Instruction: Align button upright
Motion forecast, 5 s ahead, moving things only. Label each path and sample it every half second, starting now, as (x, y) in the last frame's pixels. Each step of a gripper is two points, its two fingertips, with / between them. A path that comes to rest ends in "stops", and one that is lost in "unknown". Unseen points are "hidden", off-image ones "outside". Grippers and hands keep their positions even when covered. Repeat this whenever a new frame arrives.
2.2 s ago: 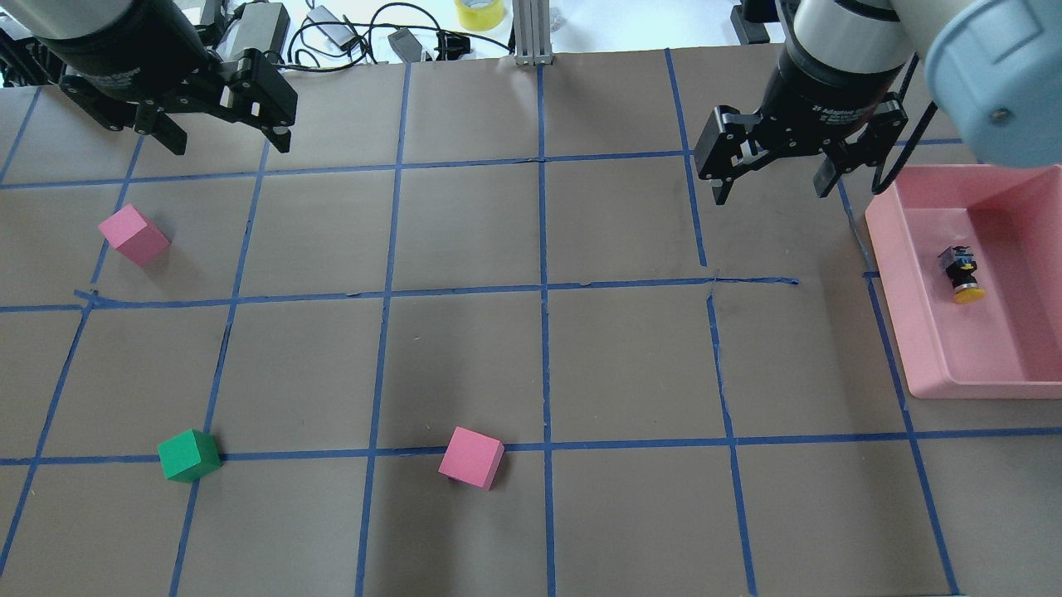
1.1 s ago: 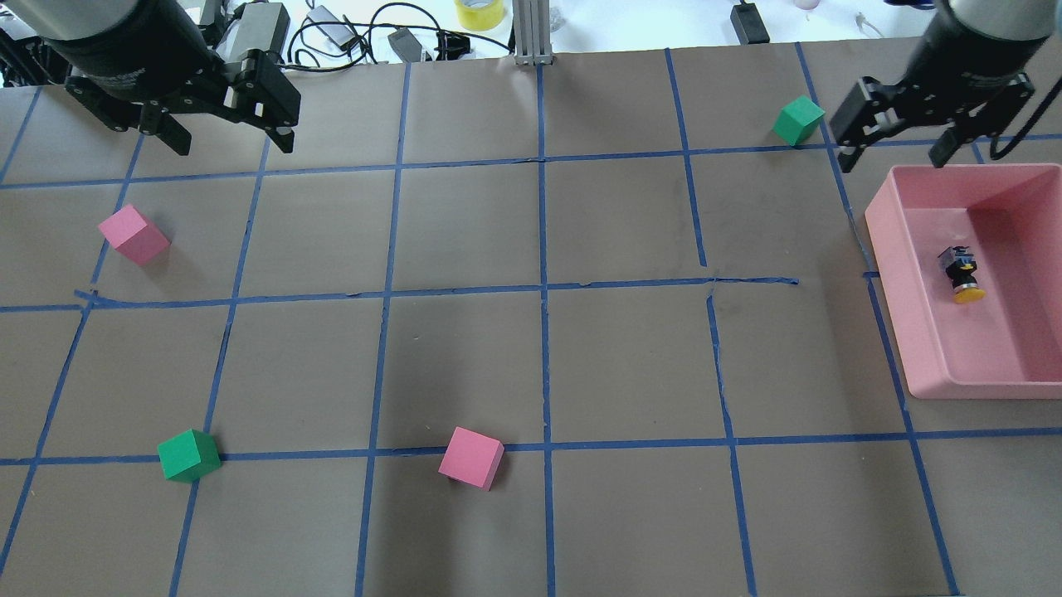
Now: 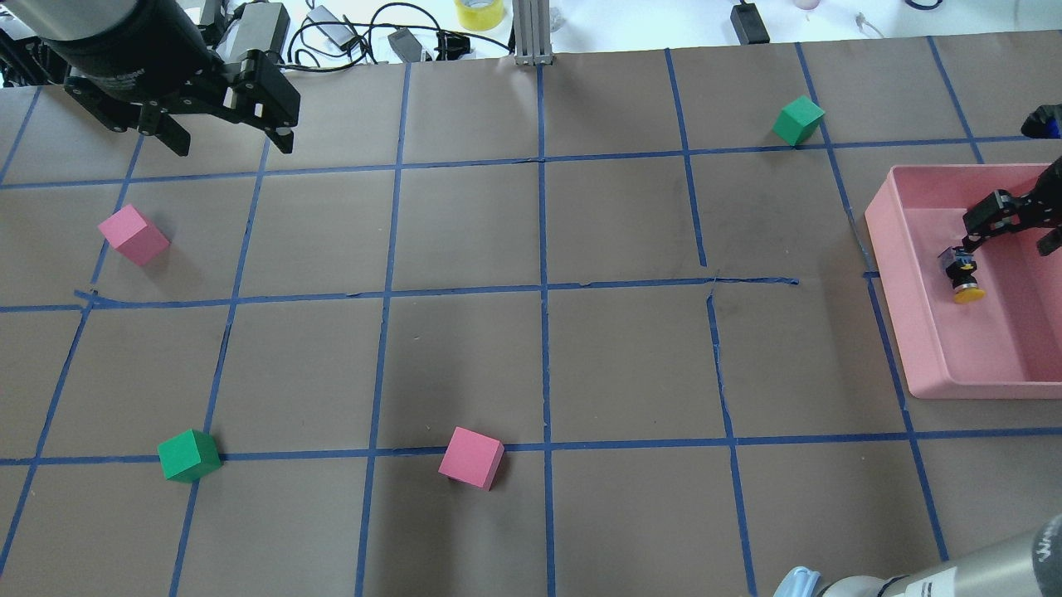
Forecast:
black push button with yellow cap: (962, 274) (962, 274) (962, 274) (962, 274) (962, 274) (962, 274) (962, 274) (962, 274) (960, 273) (976, 258) (954, 189)
robot's right gripper: (971, 246)/(1040, 249) (965, 258)/(1033, 262) (959, 258)/(1025, 262) (948, 255)/(1011, 259) (939, 250)/(1001, 255) (934, 256)/(994, 261) (932, 259)/(992, 263) (932, 265)/(984, 269) (946, 273)/(968, 274) (959, 259)/(981, 259) (946, 185)/(970, 184)

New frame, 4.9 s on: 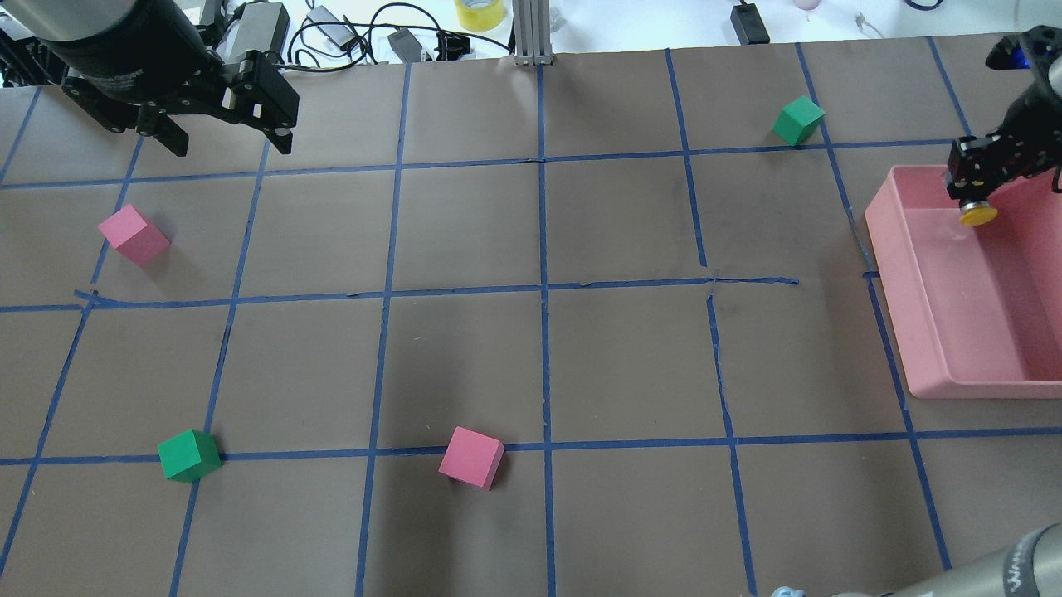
black push button with yellow cap: (972, 194) (817, 153) (617, 195) (531, 249) (529, 266) (530, 280) (532, 288) stops
robot's right gripper: (953, 195)/(978, 194) (806, 145)/(831, 145) (599, 190)/(623, 194) (522, 242)/(544, 245) (519, 265)/(539, 267) (526, 279)/(547, 280) (523, 285)/(543, 285) (522, 289)/(542, 289) (524, 294)/(545, 293) (506, 288)/(560, 286) (549, 227)/(616, 225)

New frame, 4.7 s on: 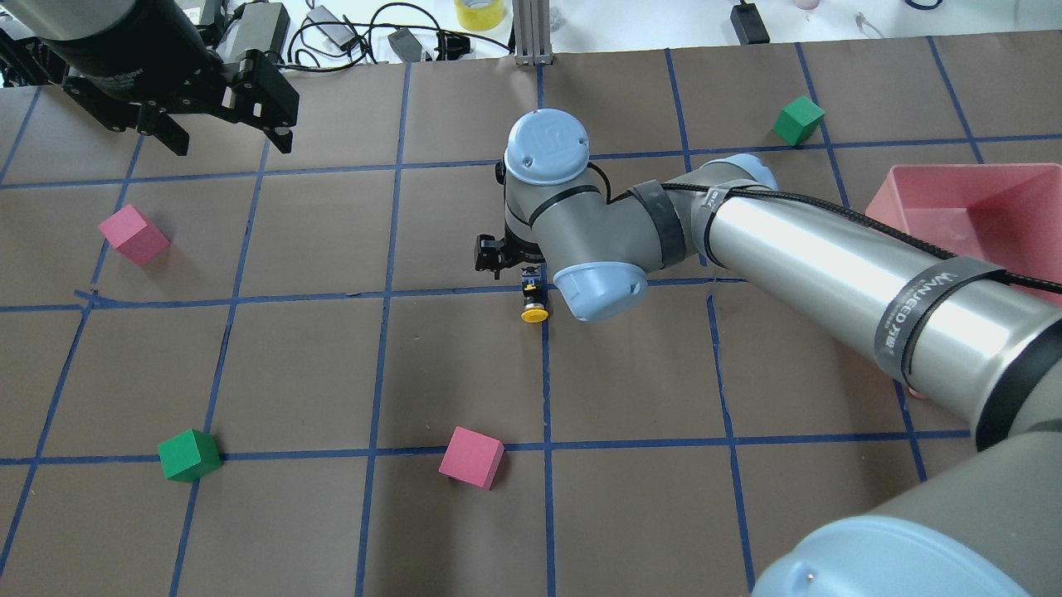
robot's left gripper: (188, 147)/(284, 144) (187, 144)/(284, 142) (203, 150)/(295, 147) (296, 209)/(375, 203) (402, 279)/(473, 272) (458, 293)/(522, 283) (499, 314)/(560, 307) (504, 313)/(558, 311) (502, 319)/(552, 314) (513, 316)/(545, 313) (519, 304)/(545, 302)
robot's right gripper: (502, 274)/(561, 272) (597, 208)/(670, 206) (705, 183)/(796, 175) (713, 183)/(805, 175) (710, 180)/(800, 173) (708, 183)/(797, 176) (704, 188)/(792, 182) stops

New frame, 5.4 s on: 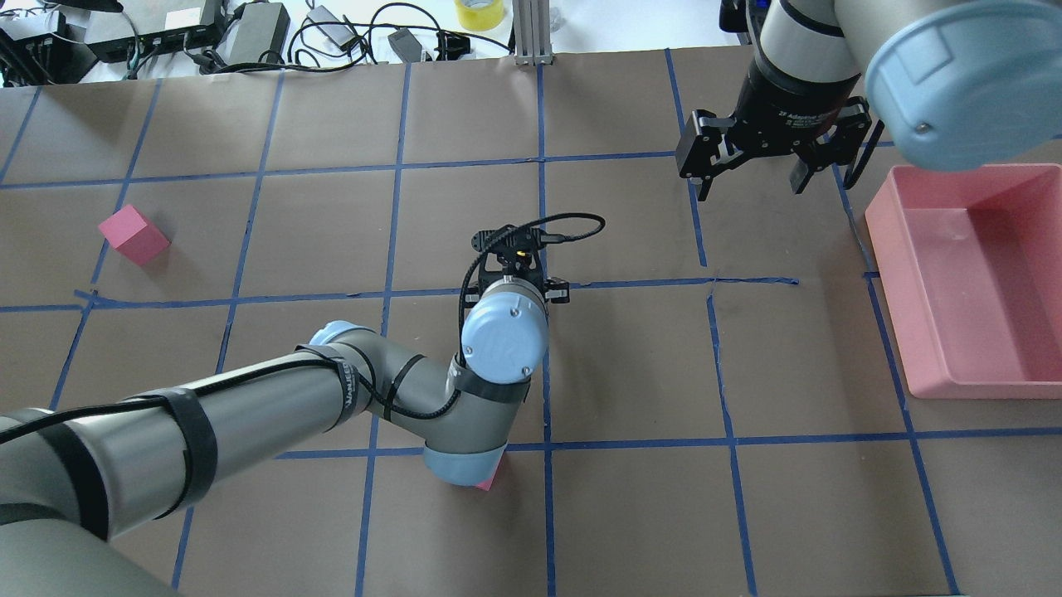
black push button with yellow cap: (521, 269) (498, 240) (518, 240) (538, 259) (542, 268) stops
robot's left gripper: (506, 282)/(532, 281) (482, 254)/(510, 250) (515, 263)/(539, 246) (544, 271)/(558, 248) (548, 285)/(559, 262) (545, 287)/(562, 254) (533, 255)/(560, 201) (490, 193)/(534, 128) (374, 189)/(447, 132) (273, 198)/(367, 181) (220, 167)/(315, 168)

